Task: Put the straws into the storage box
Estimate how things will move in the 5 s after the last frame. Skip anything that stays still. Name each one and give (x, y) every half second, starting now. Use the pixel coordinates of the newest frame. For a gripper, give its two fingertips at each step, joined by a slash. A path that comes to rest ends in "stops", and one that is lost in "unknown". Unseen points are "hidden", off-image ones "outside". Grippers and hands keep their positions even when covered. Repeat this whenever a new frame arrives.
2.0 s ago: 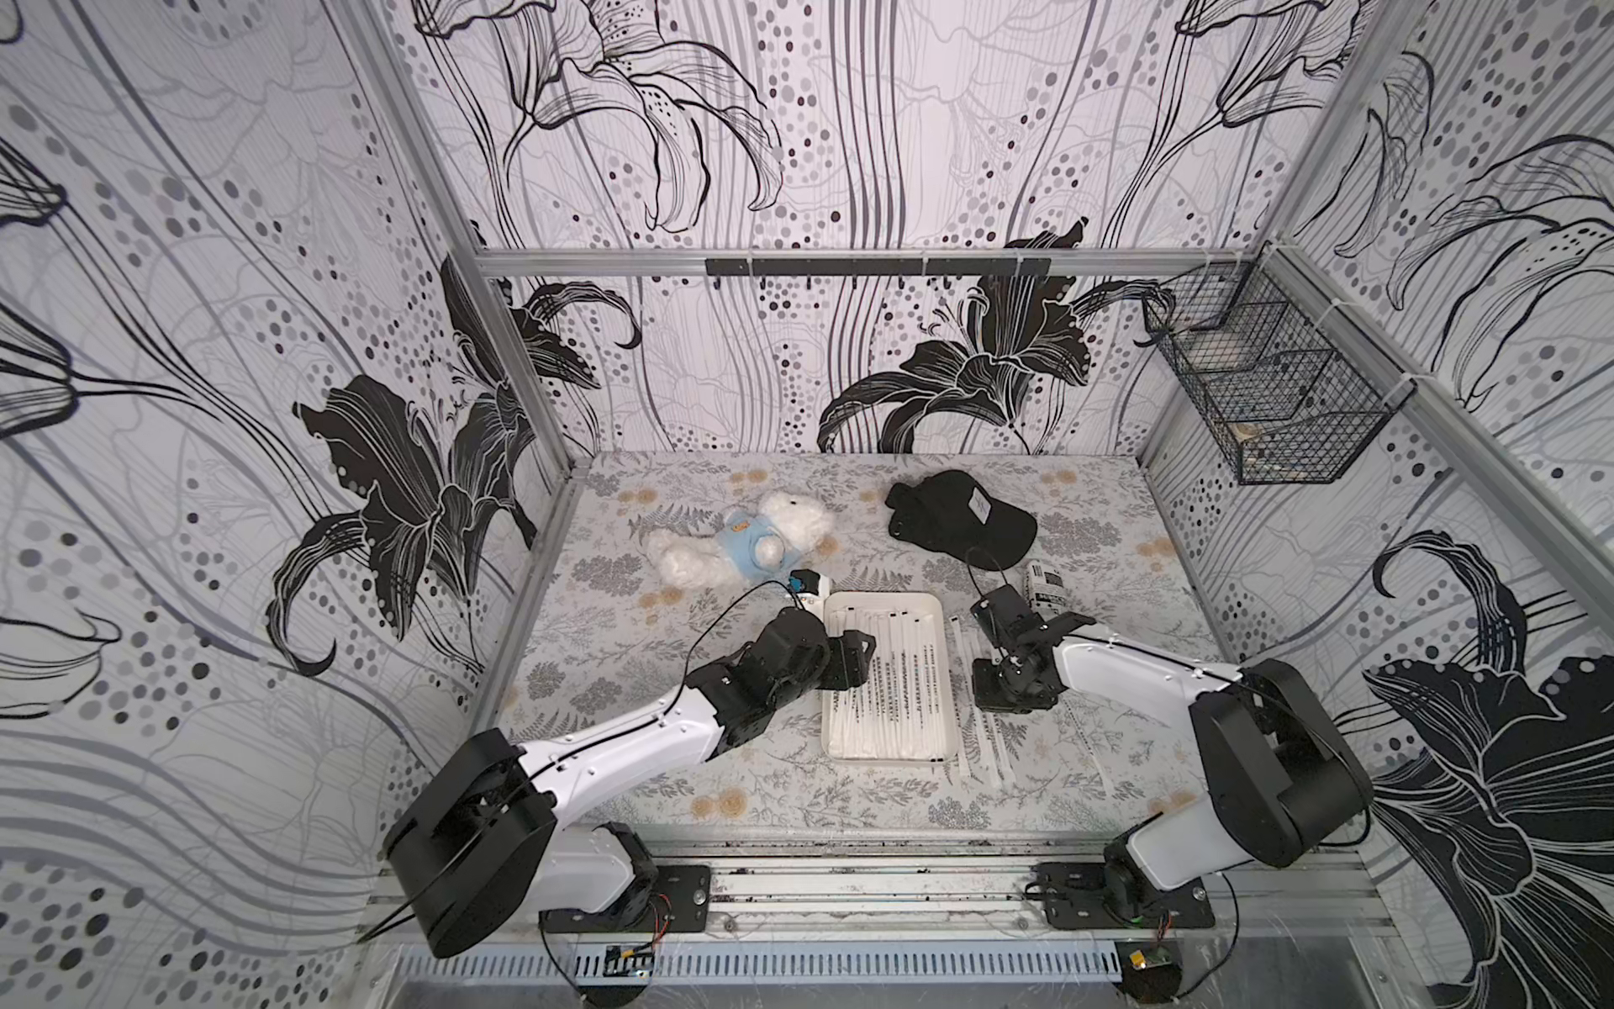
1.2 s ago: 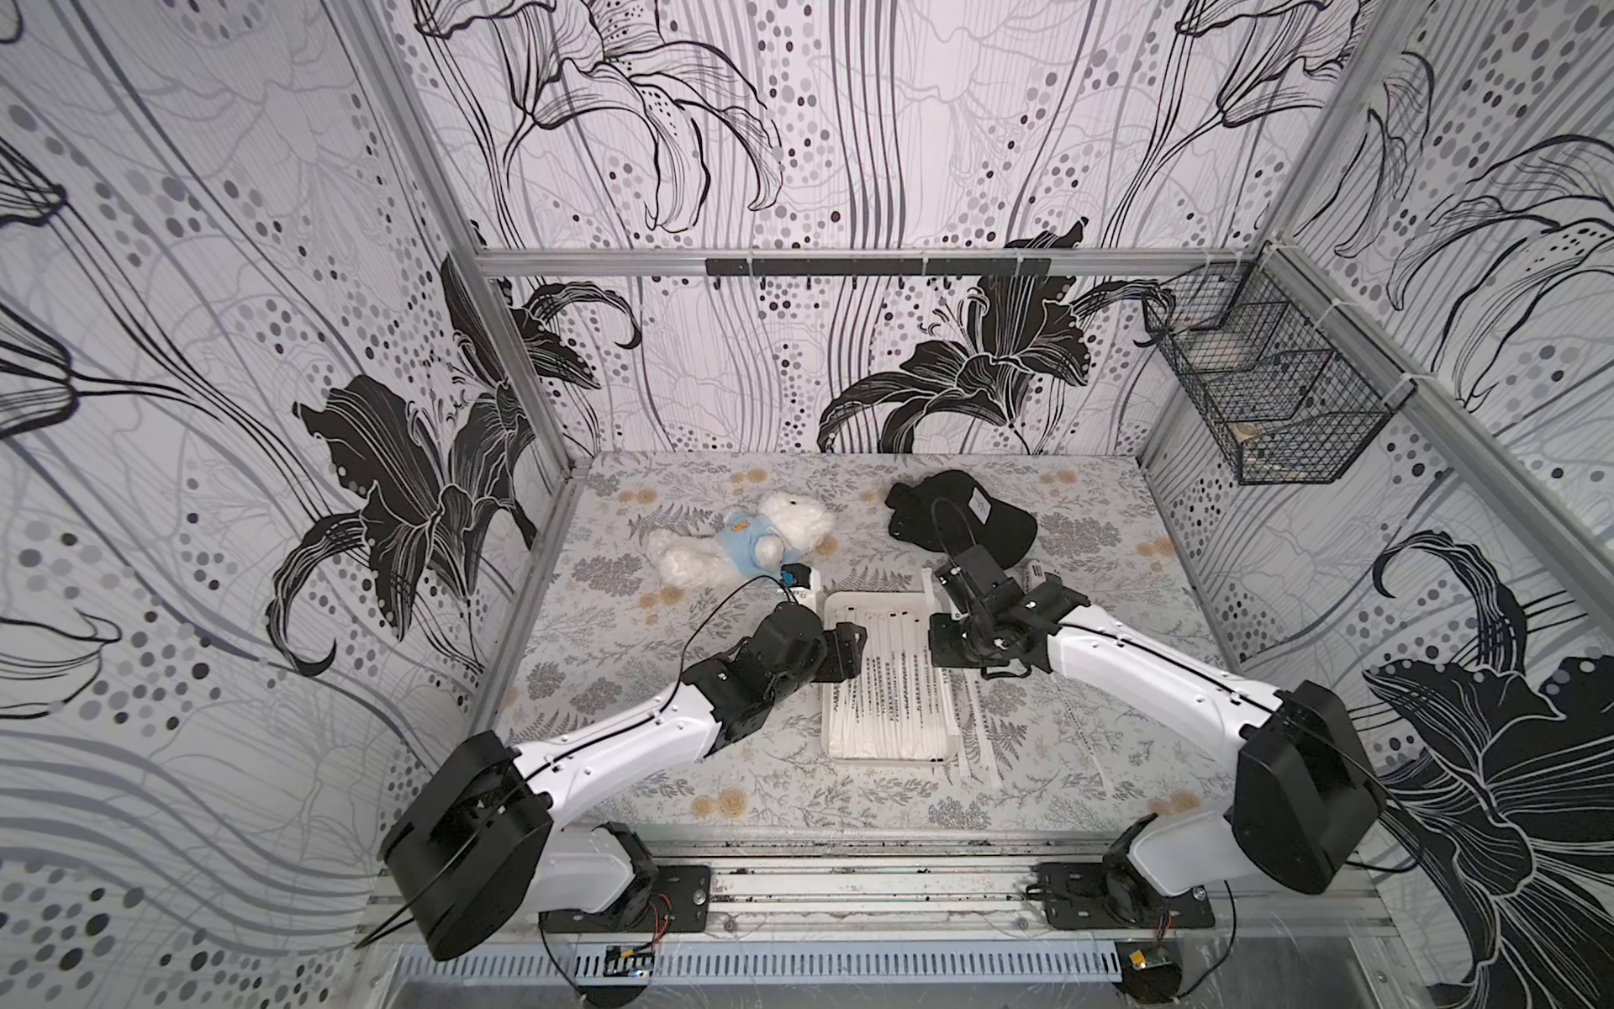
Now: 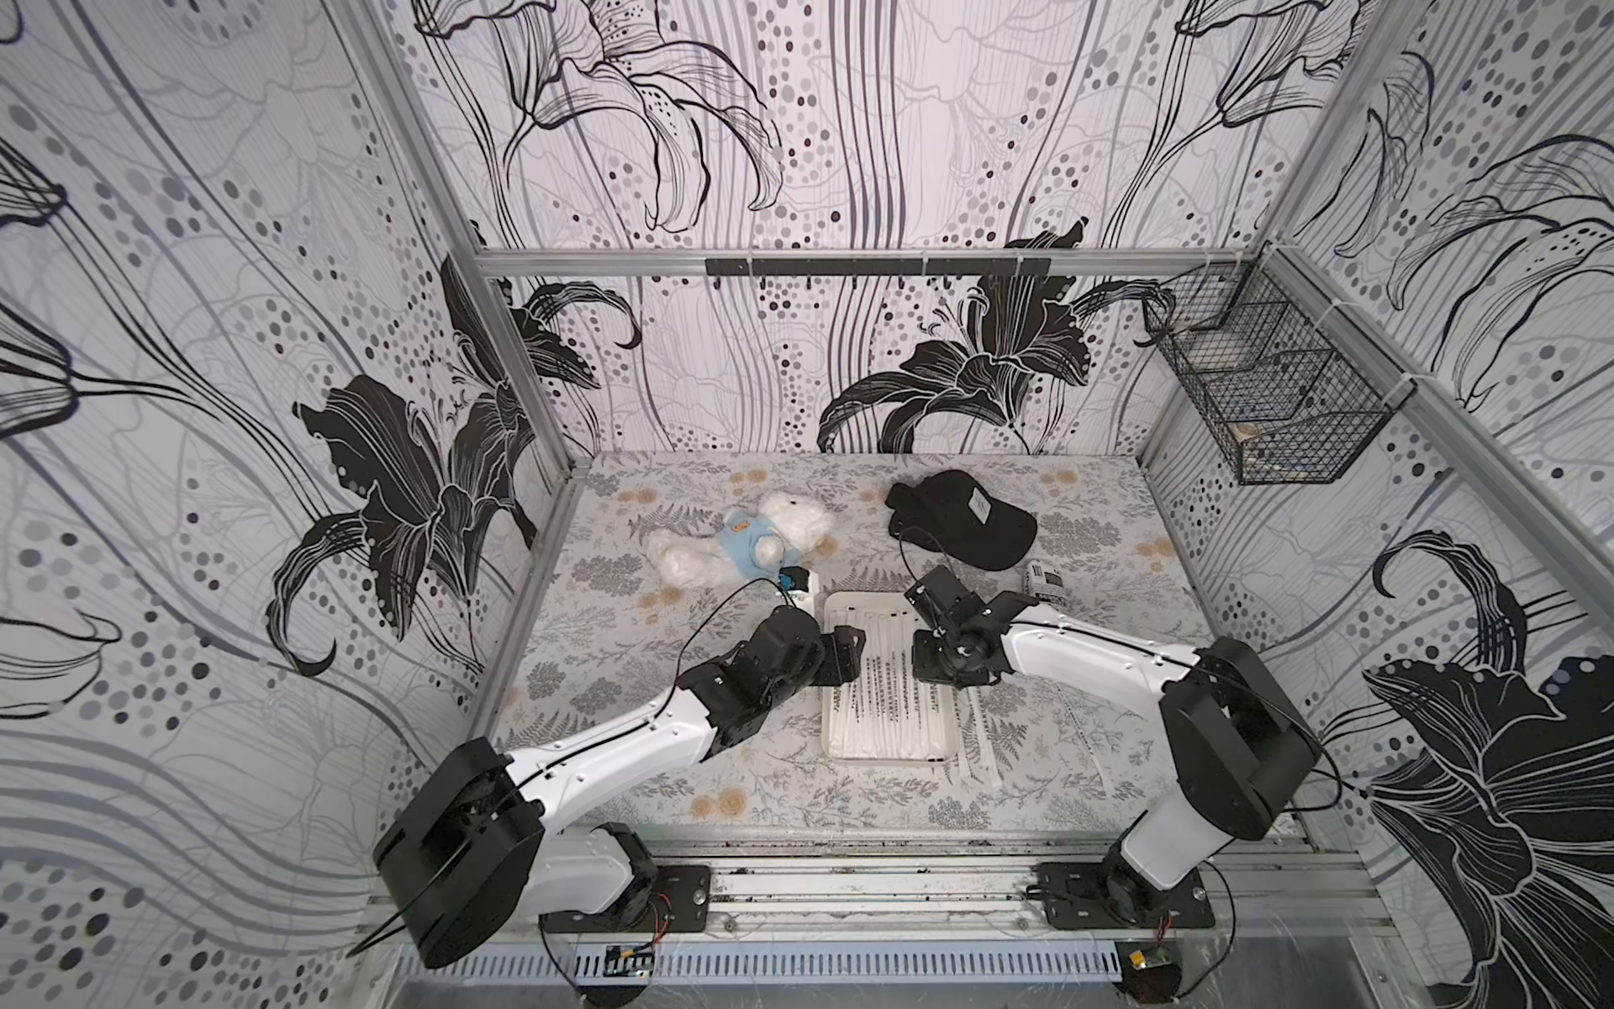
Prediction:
white wrapped straw: (986, 724) (986, 724) (986, 724) (991, 724) (953, 656) (918, 671) stops
robot's left gripper: (820, 637)/(862, 636) (836, 645)/(880, 648) (854, 662)/(898, 667) (852, 661)/(897, 666) (800, 615)/(845, 613) (790, 632)/(834, 630) (789, 636)/(834, 634) (784, 636)/(830, 634) (827, 657)/(871, 661) (840, 655)/(884, 659) (827, 642)/(871, 642)
robot's right gripper: (925, 669)/(936, 670) (984, 685)/(994, 686) (975, 694)/(986, 695) (983, 697)/(988, 697) (944, 638)/(947, 639) (915, 653)/(918, 653) (920, 667)/(926, 668) (938, 646)/(948, 647) (971, 681)/(984, 683) (963, 683)/(971, 684) (959, 654)/(963, 654)

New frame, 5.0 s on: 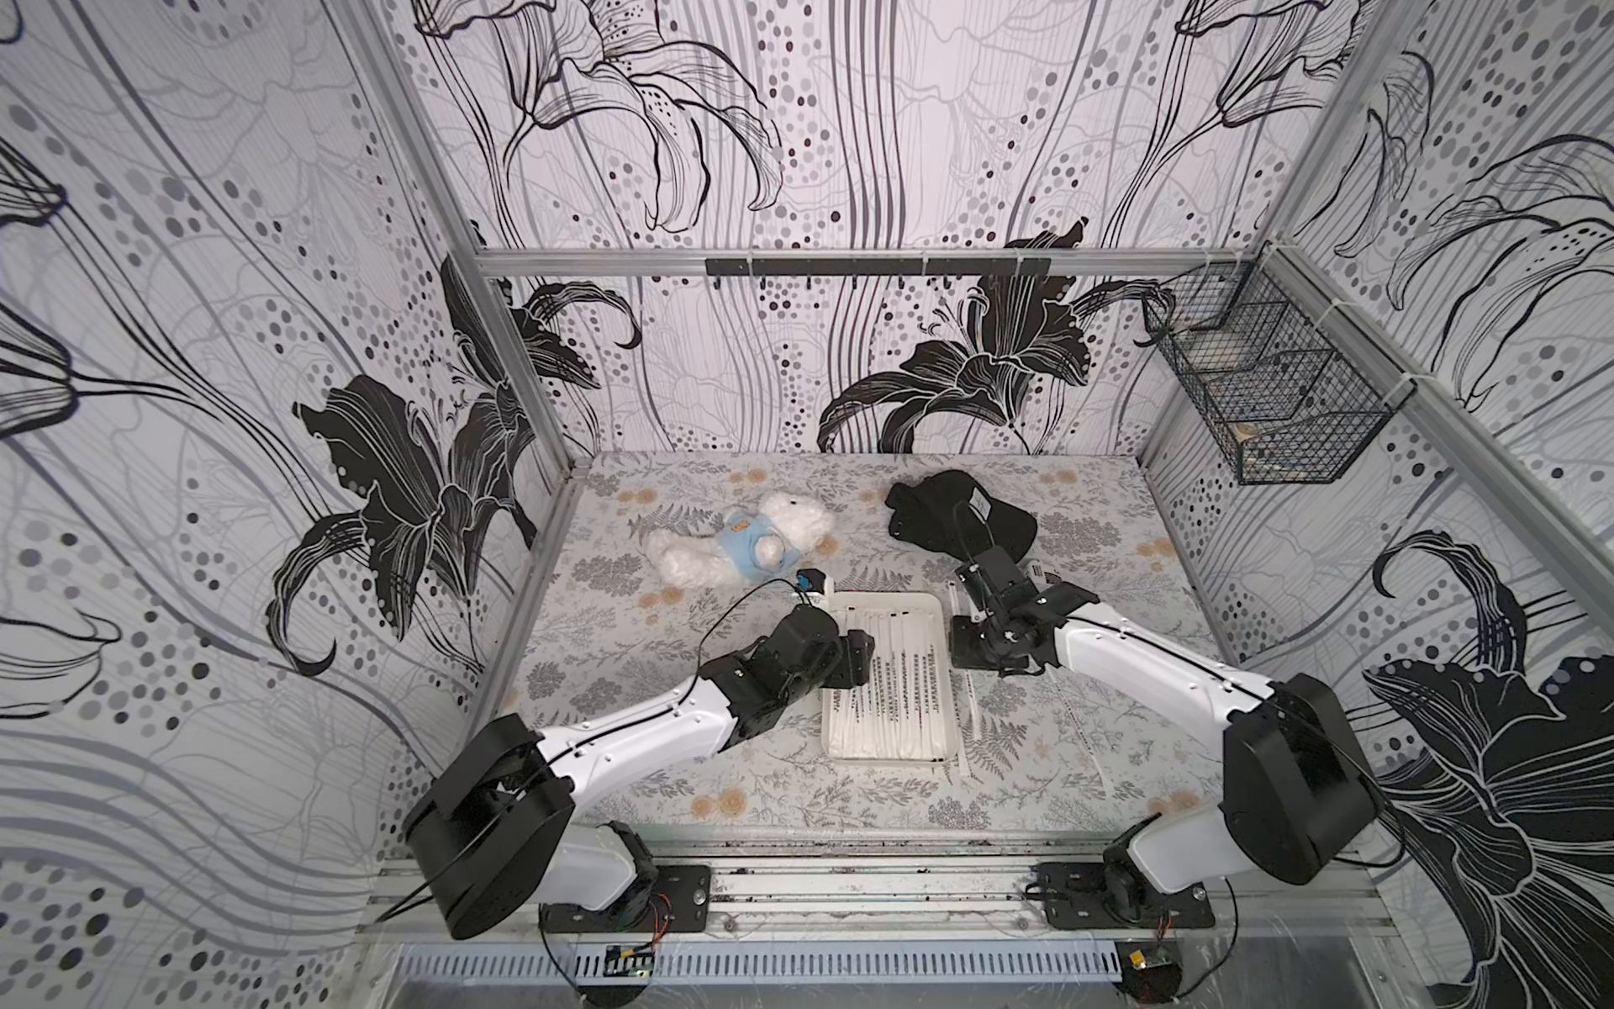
white wrapped straw: (971, 679) (873, 671) stops
white wrapped straw: (958, 719) (958, 719) (958, 719) (958, 719) (958, 719) (958, 719) (963, 714) (966, 704) (945, 695) (925, 685) (923, 685)
robot's left gripper: (827, 642)/(871, 642) (787, 640)/(830, 634) (783, 651)/(826, 644) (784, 650)/(828, 644) (848, 659)/(891, 662) (859, 649)/(902, 652) (862, 648)/(905, 651) (863, 644)/(906, 647) (842, 625)/(885, 624) (804, 633)/(847, 630) (806, 638)/(849, 636)
robot's right gripper: (959, 654)/(963, 654) (871, 662)/(873, 662) (871, 671)/(875, 672) (878, 668)/(887, 669) (966, 694)/(979, 696) (951, 699)/(964, 700) (954, 691)/(963, 691) (969, 690)/(972, 690) (965, 654)/(967, 654) (919, 659)/(921, 659) (939, 673)/(941, 673)

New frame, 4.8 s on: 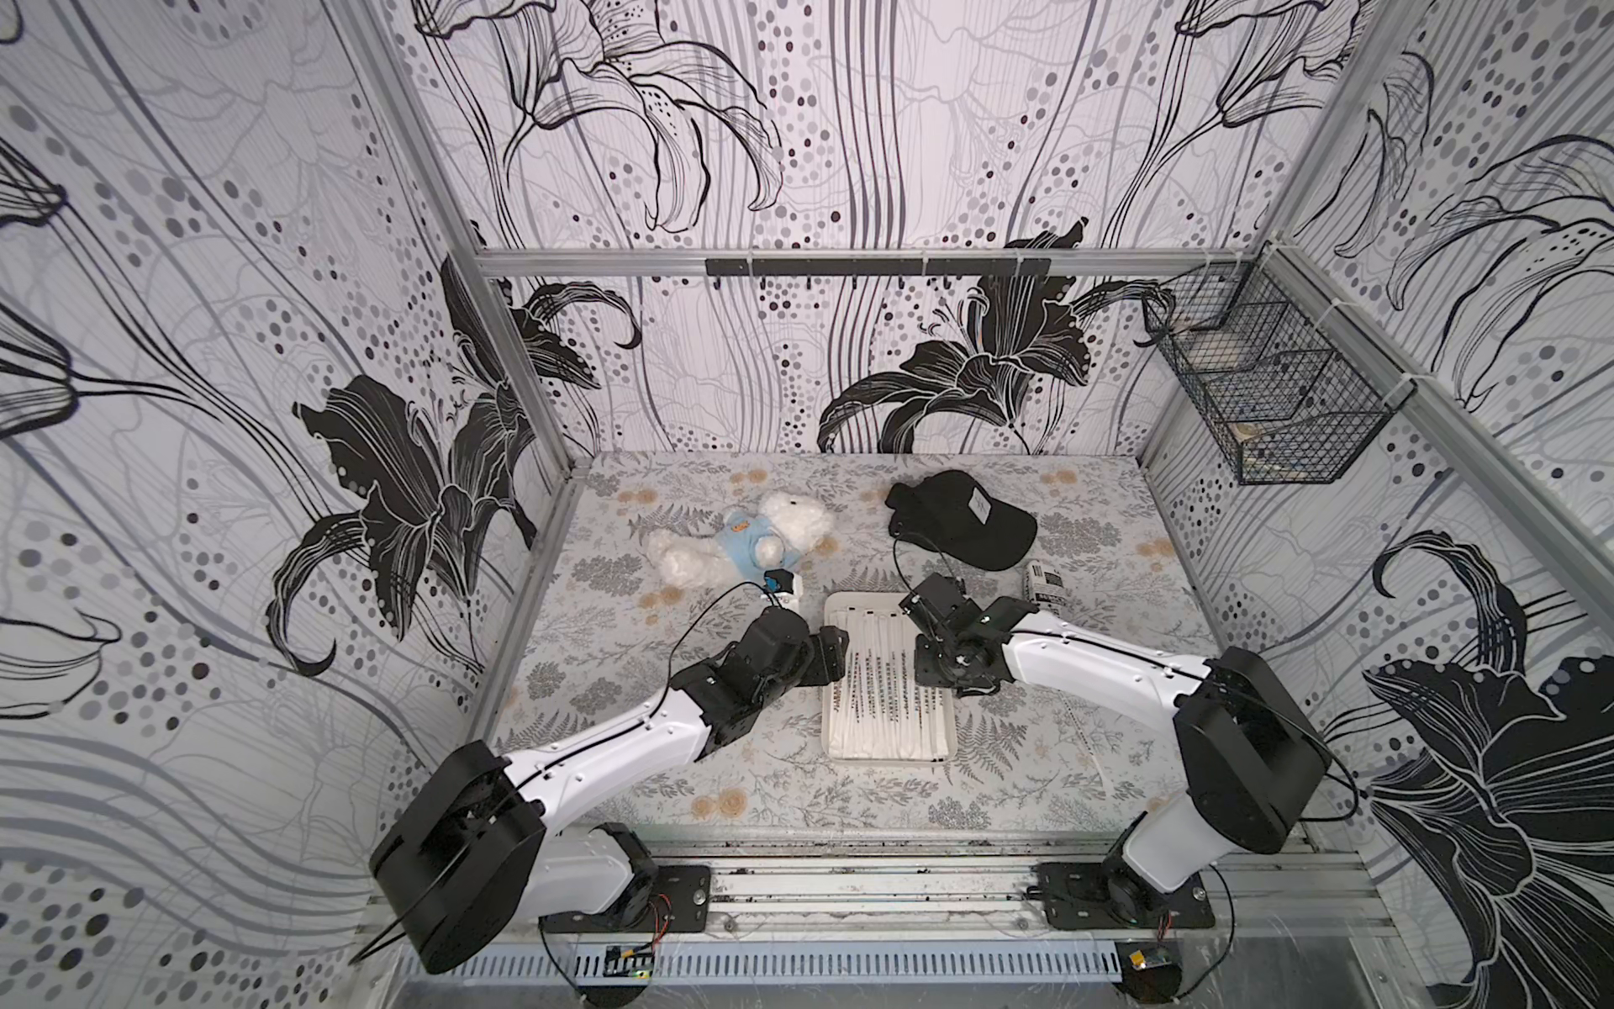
white wrapped straw: (1087, 739) (1087, 739) (1087, 739) (1087, 739) (1087, 739) (1058, 734) (1026, 729) (1021, 729) (980, 701) (917, 662) (895, 677)
robot's left gripper: (804, 641)/(847, 638) (806, 638)/(849, 635) (805, 637)/(848, 635) (830, 647)/(873, 648) (863, 659)/(904, 663) (863, 658)/(904, 663) (853, 648)/(894, 651) (823, 634)/(863, 633) (814, 637)/(855, 635) (762, 633)/(804, 625) (768, 641)/(809, 633)
robot's right gripper: (937, 670)/(939, 670) (941, 682)/(944, 682) (931, 661)/(942, 661) (1030, 675)/(1057, 684) (1048, 696)/(1081, 712) (1033, 699)/(1047, 705) (998, 678)/(1001, 679) (994, 691)/(1017, 695) (1011, 702)/(1012, 702) (903, 626)/(904, 626) (884, 662)/(885, 662)

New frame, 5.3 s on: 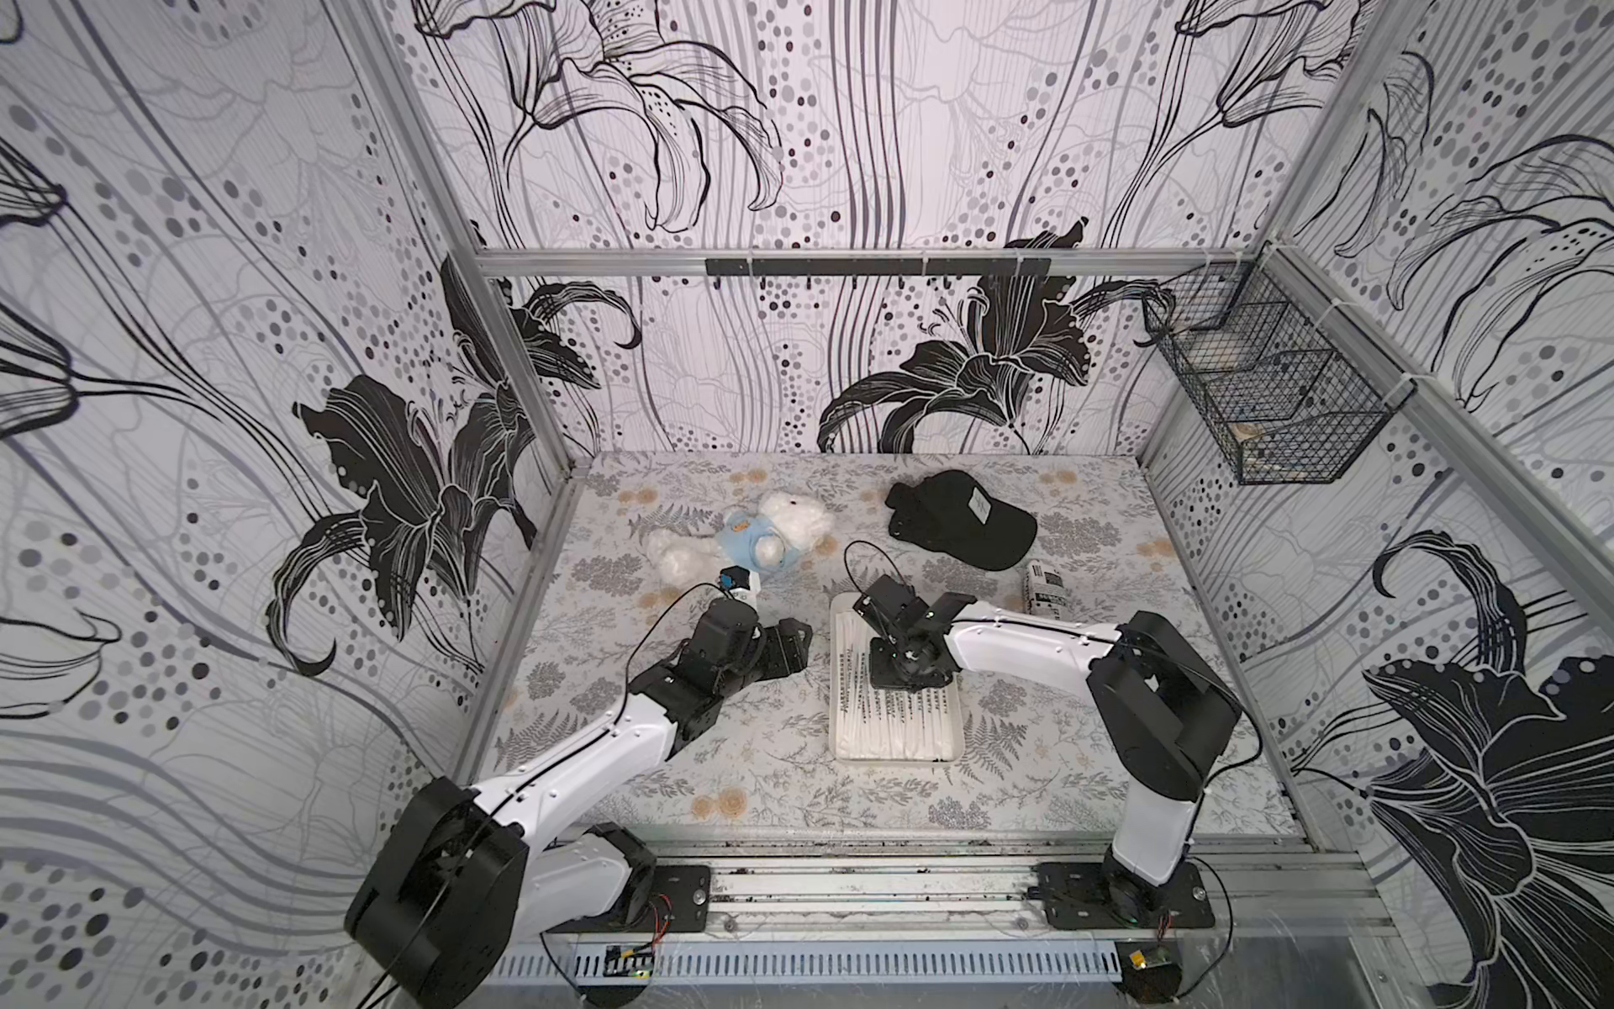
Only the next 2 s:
robot's left gripper: (770, 639)/(811, 632) (766, 639)/(808, 632) (672, 618)/(734, 602) (613, 599)/(676, 578) (609, 600)/(671, 583)
robot's right gripper: (891, 677)/(893, 677) (892, 669)/(903, 670) (994, 600)/(1033, 601) (1080, 607)/(1120, 615) (1070, 603)/(1108, 607)

